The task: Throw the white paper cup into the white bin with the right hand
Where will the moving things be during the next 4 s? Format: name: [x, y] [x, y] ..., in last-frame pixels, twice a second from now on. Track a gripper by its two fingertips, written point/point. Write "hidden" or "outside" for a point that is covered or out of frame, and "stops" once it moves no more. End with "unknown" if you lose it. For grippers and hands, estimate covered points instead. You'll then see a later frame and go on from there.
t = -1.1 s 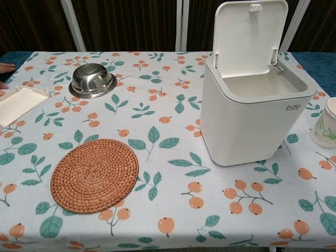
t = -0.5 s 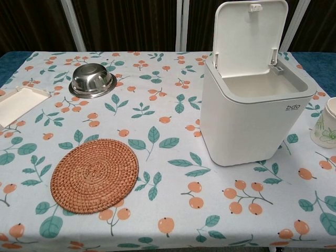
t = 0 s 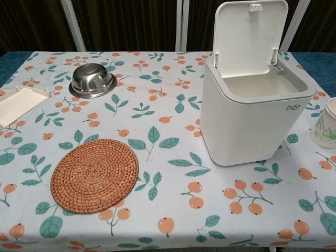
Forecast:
white paper cup with green print: [329, 123] [329, 123] [330, 125] [334, 116] [335, 50] [296, 30] [255, 58] [245, 108] [243, 112]
right gripper: outside [325, 88]/[335, 108] [332, 99]/[335, 116] outside outside [299, 21]/[307, 36] [276, 43]/[287, 61] outside outside

